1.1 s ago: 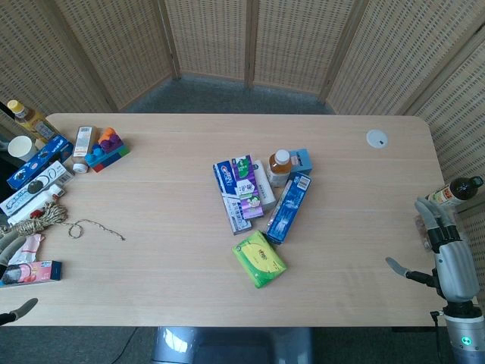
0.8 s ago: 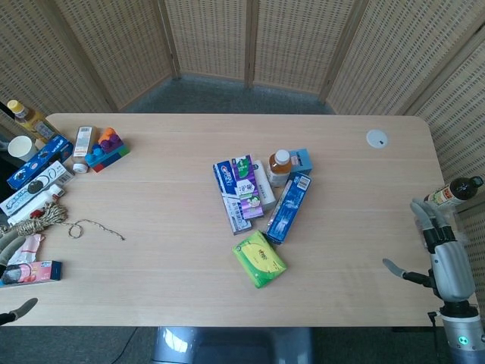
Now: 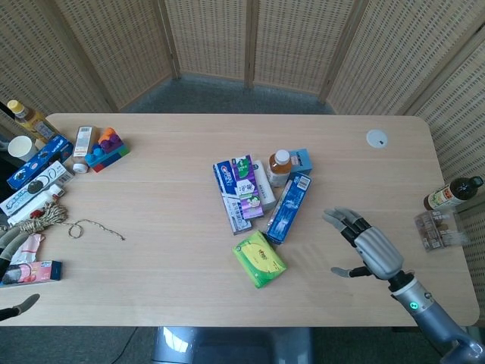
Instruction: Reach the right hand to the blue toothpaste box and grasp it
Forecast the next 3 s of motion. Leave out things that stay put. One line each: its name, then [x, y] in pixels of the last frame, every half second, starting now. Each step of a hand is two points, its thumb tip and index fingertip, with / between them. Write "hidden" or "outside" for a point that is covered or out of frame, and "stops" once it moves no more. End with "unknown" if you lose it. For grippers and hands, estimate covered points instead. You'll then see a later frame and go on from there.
blue toothpaste box: [289, 208] [289, 208] [289, 208] [289, 208] [293, 212] [304, 218] [311, 216]
left robot hand: [39, 295]/[27, 234] [42, 293]/[31, 233] [41, 290]/[31, 231] [40, 286]/[28, 227] [39, 284]/[27, 224] [40, 285]/[28, 225] [42, 286]/[30, 227]
right robot hand: [332, 269]/[324, 216] [308, 253]/[293, 209] [305, 231]/[286, 193] [306, 226]/[284, 189] [308, 226]/[287, 201] [314, 226]/[296, 213] [320, 223]/[302, 208]

